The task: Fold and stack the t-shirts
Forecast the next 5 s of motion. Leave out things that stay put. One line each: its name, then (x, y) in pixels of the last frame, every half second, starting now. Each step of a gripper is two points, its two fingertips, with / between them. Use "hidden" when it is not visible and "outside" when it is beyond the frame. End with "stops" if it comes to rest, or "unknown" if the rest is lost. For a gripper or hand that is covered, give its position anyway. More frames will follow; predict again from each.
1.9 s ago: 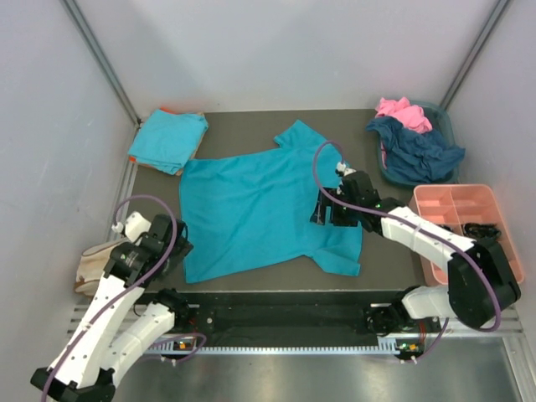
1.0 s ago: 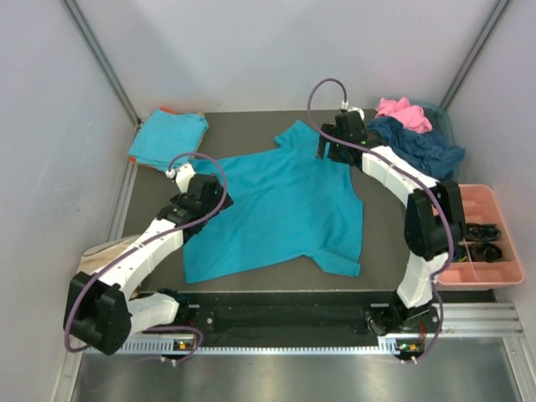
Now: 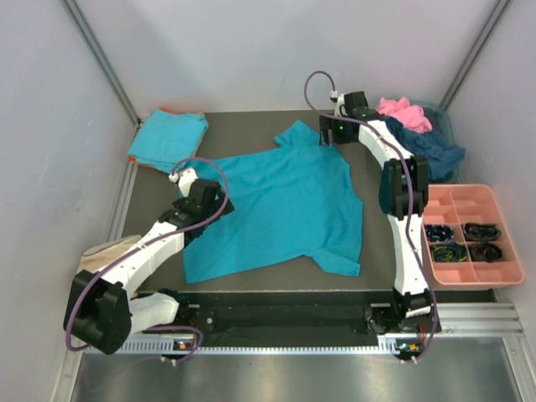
teal t-shirt: (274, 205) (274, 205) (274, 205) (280, 203) (293, 196) stops
robot's left gripper: (203, 217)/(227, 204) (202, 218)/(226, 204) (201, 220)/(225, 206) (201, 221)/(225, 207) (200, 221)/(223, 207) (197, 220)/(221, 206) (193, 211)/(217, 197) (193, 207)/(218, 194) (188, 191)/(214, 177) (193, 198)/(219, 185) (199, 204)/(224, 192)
robot's right gripper: (320, 145)/(340, 142) (318, 152)/(336, 149) (328, 152)/(329, 152) (334, 150)/(334, 150) (352, 147)/(352, 147) (344, 146)/(363, 149) (331, 120)/(353, 124) (318, 170)/(343, 172) (342, 214)/(369, 221) (356, 241)/(381, 255) (357, 263)/(376, 274)

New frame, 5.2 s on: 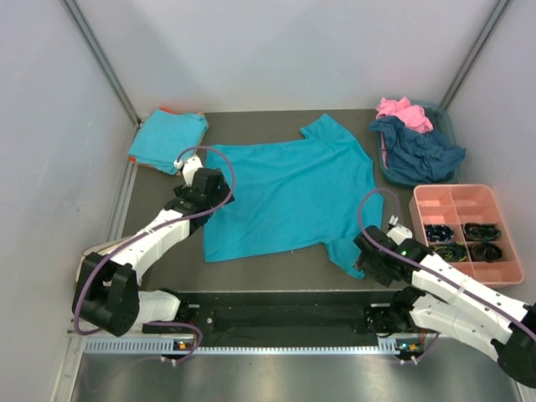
robot's left gripper: (200, 205)/(225, 193) (201, 206)/(226, 195) (202, 207)/(227, 196) (196, 232)/(220, 217) (202, 263)/(224, 248) (198, 266)/(216, 253) (200, 263)/(211, 255) (206, 257)/(209, 256) (208, 254)/(208, 254) stops
robot's right gripper: (359, 267)/(374, 275) (360, 271)/(368, 276) (361, 276)/(362, 277) (362, 276)/(362, 276) (359, 273)/(359, 273) (358, 272)/(358, 272) (357, 273)/(357, 273) (357, 273)/(357, 273) (358, 270)/(358, 270) (359, 261)/(359, 261) (355, 263)/(368, 268)

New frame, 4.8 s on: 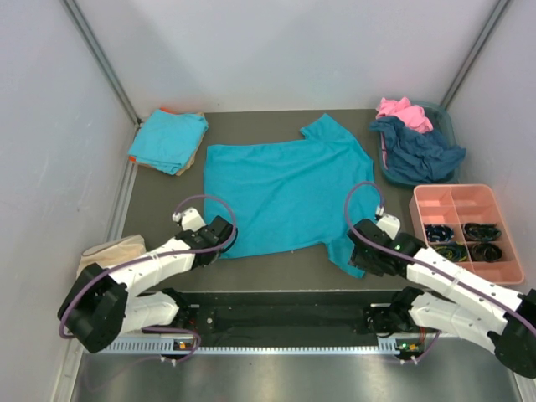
teal t-shirt: (296, 195) (296, 195) (296, 195) (295, 193) (295, 190) (294, 185) (294, 181) (294, 178) stops
robot's left gripper: (209, 253)/(209, 253) (210, 252)/(210, 252) (210, 252)/(210, 252) (209, 249)/(209, 249) (205, 239)/(205, 239) (204, 237)/(204, 237) (206, 222)/(206, 222) (203, 212)/(203, 212) (201, 209)/(201, 209) (205, 205)/(205, 205) (208, 201)/(208, 201)
robot's right gripper: (354, 260)/(366, 265) (358, 270)/(371, 275) (364, 273)/(364, 273) (365, 259)/(365, 259) (371, 236)/(371, 236) (372, 207)/(372, 207) (371, 193)/(371, 193) (369, 180)/(369, 180) (366, 170)/(366, 170) (364, 165)/(364, 165) (366, 169)/(366, 169)

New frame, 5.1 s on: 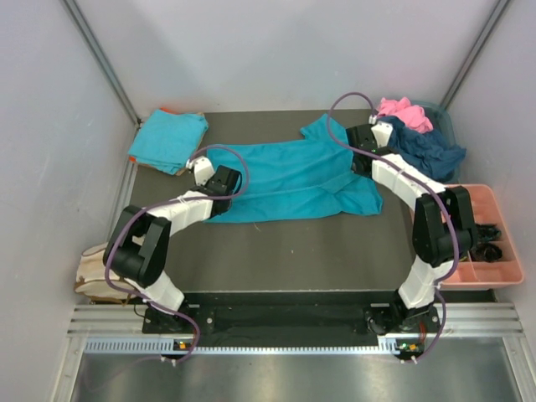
robot's left gripper: (209, 200)/(209, 200) (210, 198)/(210, 198) (211, 198)/(211, 198) (211, 193)/(211, 193) (191, 200)/(212, 187) (186, 200)/(208, 185) (185, 205)/(206, 190) stops
robot's right gripper: (367, 170)/(367, 170) (367, 170)/(367, 170) (361, 162)/(368, 164) (359, 159)/(368, 162) (358, 168)/(366, 171) (346, 171)/(356, 174) (328, 180)/(344, 185) (321, 184)/(338, 189) (320, 186)/(337, 191) stops

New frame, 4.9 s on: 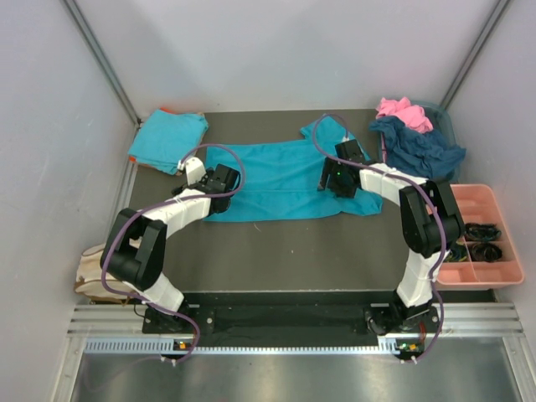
robot's left gripper: (184, 207)/(206, 193) (182, 210)/(204, 196) (182, 211)/(204, 197) (183, 223)/(202, 211) (184, 221)/(204, 210) (193, 212)/(211, 203) (202, 214)/(216, 208) (209, 213)/(209, 213) (205, 216)/(205, 216) (202, 221)/(202, 221) (204, 238)/(204, 238)
robot's right gripper: (319, 190)/(336, 195) (303, 170)/(318, 175) (303, 164)/(319, 168) (323, 181)/(342, 186) (329, 199)/(348, 203) stops

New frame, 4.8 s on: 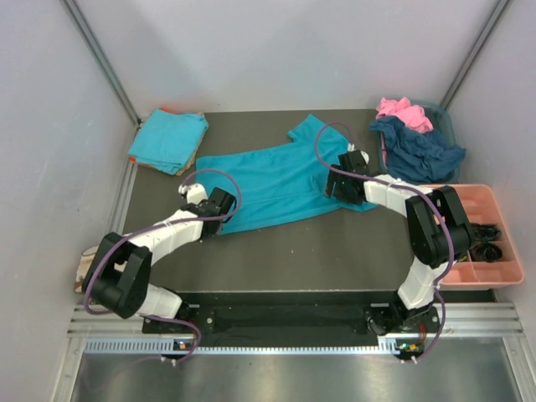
teal t-shirt: (286, 179) (285, 182) (284, 185) (282, 188) (282, 188) (282, 188) (282, 188) (282, 188) (293, 194) (303, 205) (304, 208)
robot's left gripper: (203, 233)/(203, 233) (206, 248)/(206, 248) (194, 259)/(208, 250) (186, 239)/(201, 228) (195, 232)/(210, 222) (199, 228)/(215, 219) (199, 228)/(215, 219) (199, 229)/(215, 220) (200, 230)/(217, 222) (204, 220)/(221, 214) (203, 220)/(220, 213)
robot's right gripper: (327, 195)/(346, 200) (327, 195)/(347, 200) (327, 195)/(347, 200) (328, 195)/(347, 200) (341, 193)/(363, 198) (364, 194)/(388, 202) (373, 200)/(388, 206) (377, 207)/(377, 207) (386, 223)/(386, 223) (394, 245)/(394, 245) (383, 238)/(407, 257)

